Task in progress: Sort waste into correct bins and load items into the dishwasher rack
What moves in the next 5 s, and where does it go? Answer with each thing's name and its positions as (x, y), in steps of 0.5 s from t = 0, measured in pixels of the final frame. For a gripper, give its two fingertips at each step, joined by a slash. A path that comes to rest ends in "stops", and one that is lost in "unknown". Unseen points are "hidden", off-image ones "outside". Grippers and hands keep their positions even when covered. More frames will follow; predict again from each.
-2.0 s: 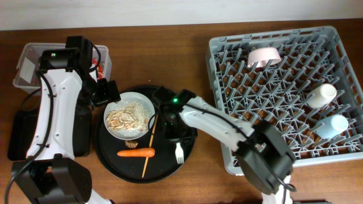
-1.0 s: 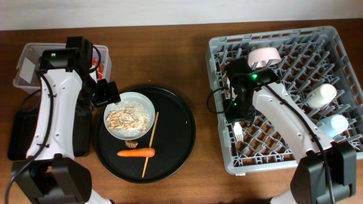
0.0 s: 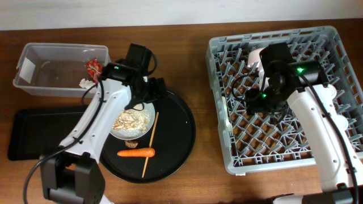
pale grey plate: (129, 116) (129, 116) (129, 116) (130, 114) (128, 116) (125, 118) (120, 116) (102, 113) (70, 113) (58, 115) (57, 117)
rice and food scraps: (128, 118) (128, 118) (128, 118) (128, 117) (126, 120) (123, 123) (119, 122) (101, 118) (70, 116) (59, 120) (54, 126)
orange carrot: (137, 152) (137, 152) (137, 152) (135, 152) (133, 156) (132, 160) stops
brown food lump: (132, 144) (132, 144) (132, 144) (130, 143) (128, 146) (126, 149) stops
wooden chopstick: (150, 144) (150, 144) (150, 144) (149, 145) (148, 147) (146, 150) stops
robot's left gripper: (136, 102)/(163, 94) (148, 106)/(171, 98) (149, 105)/(167, 99) (153, 108)/(155, 107) (152, 110)/(152, 110) (148, 115)/(148, 115) (146, 108)/(146, 108) (137, 105)/(137, 105) (93, 98)/(93, 98) (76, 96)/(76, 96) (65, 95)/(65, 95)

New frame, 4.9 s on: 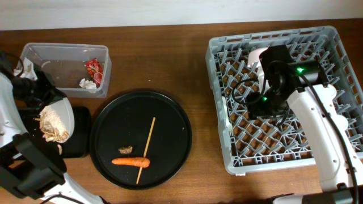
pale grey plate: (54, 117) (65, 115) (67, 113) (62, 112) (66, 111) (72, 108) (92, 111) (123, 118) (155, 126) stops
rice and food scraps: (53, 125) (57, 131) (59, 134) stops
robot's left gripper: (67, 95)/(67, 95) (69, 95)/(69, 95) (61, 98)/(61, 98) (57, 98)/(57, 98) (57, 101)/(57, 101) (57, 99)/(57, 99) (114, 93)/(114, 93) (169, 106)/(169, 106) (172, 125)/(182, 128) (129, 108)/(149, 106) (79, 116)/(102, 105)
robot's right gripper: (250, 116)/(270, 114) (250, 116)/(270, 114) (251, 116)/(270, 114) (251, 116)/(270, 115) (252, 117)/(270, 116) (252, 117)/(270, 116) (251, 117)/(270, 116) (251, 117)/(270, 116) (251, 117)/(270, 116) (243, 115)/(269, 114) (184, 124)/(207, 117)

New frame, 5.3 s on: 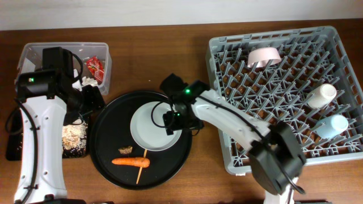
pale grey plate: (157, 126) (154, 126) (156, 129) (196, 76) hidden (235, 69) hidden hidden (229, 74) stops
robot's left gripper: (79, 116)/(102, 106) (79, 116)/(102, 106) (79, 117)/(101, 106) (78, 117)/(101, 107) (78, 117)/(101, 107) (78, 118)/(101, 107) (78, 118)/(101, 107) (78, 118)/(101, 108) (77, 121)/(103, 109) (120, 131)/(147, 129) (119, 148)/(146, 136)
robot's right gripper: (169, 132)/(188, 129) (175, 134)/(180, 133) (181, 127)/(182, 127) (251, 64)/(251, 64) (286, 55)/(286, 55) (268, 64)/(268, 64) (240, 75)/(242, 75) (231, 80)/(240, 79) (262, 84)/(280, 88) (254, 99)/(272, 102) (237, 100)/(257, 101)

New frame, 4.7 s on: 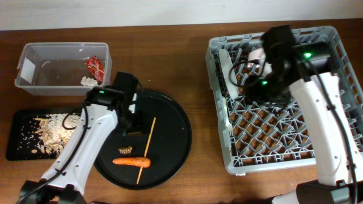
orange carrot: (132, 162) (132, 162) (133, 162) (133, 162) (118, 150) (64, 139) (54, 146) (54, 151) (51, 150) stops
brown food lump: (125, 150) hidden hidden hidden (130, 144) (130, 144) (130, 144) (130, 144) (130, 144) (130, 144) (133, 142)
robot's left gripper: (119, 133)/(146, 130) (130, 162)/(151, 141) (129, 173)/(143, 152) (132, 167)/(136, 162) (118, 151)/(121, 146) (51, 143)/(52, 137) (55, 150)/(56, 144) (53, 148)/(59, 125) (104, 132)/(121, 113) (119, 149)/(135, 130) (127, 143)/(130, 139)

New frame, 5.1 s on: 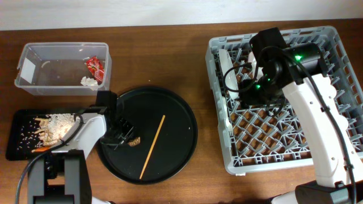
brown food lump: (134, 142) (138, 144) (139, 145) (139, 146) (138, 147) (125, 139) (74, 135) hidden hidden hidden hidden
wooden chopstick: (153, 147) (157, 142) stops
robot's left gripper: (127, 143)/(132, 137) (127, 150)/(137, 139) (127, 146)/(143, 135) (134, 150)/(149, 144) (137, 146)/(142, 145) (133, 140)/(133, 140) (76, 123)/(76, 123) (34, 136)/(34, 135) (35, 151)/(45, 134) (68, 132)/(86, 116) (65, 134)/(85, 119)
robot's right gripper: (243, 104)/(264, 103) (243, 104)/(264, 103) (243, 104)/(264, 103) (243, 105)/(264, 104) (243, 105)/(264, 104) (243, 106)/(264, 105) (243, 106)/(264, 105) (244, 107)/(264, 106) (241, 108)/(266, 107) (179, 108)/(202, 98) (147, 135)/(165, 129)

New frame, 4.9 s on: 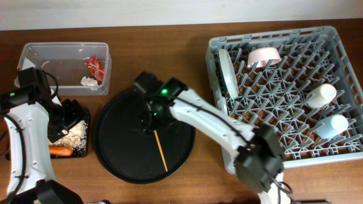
wooden chopstick: (158, 140) (158, 140) (160, 140) (184, 128) (214, 116) (232, 114) (231, 124) stops
robot's left gripper: (65, 134)/(85, 119) (64, 135)/(86, 118) (64, 135)/(86, 118) (64, 135)/(86, 118) (64, 135)/(86, 118) (64, 135)/(86, 118) (64, 135)/(86, 118) (84, 119)/(112, 109) (91, 129)/(123, 126) (76, 139)/(113, 143) (83, 144)/(118, 150)
robot's right gripper: (147, 130)/(166, 122) (150, 142)/(163, 138) (159, 140)/(159, 140) (180, 122)/(181, 122) (227, 111)/(227, 111) (232, 110)/(232, 110) (229, 107)/(234, 106) (239, 90)/(267, 90) (255, 97)/(285, 99) (260, 124)/(291, 123) (263, 128)/(295, 128)

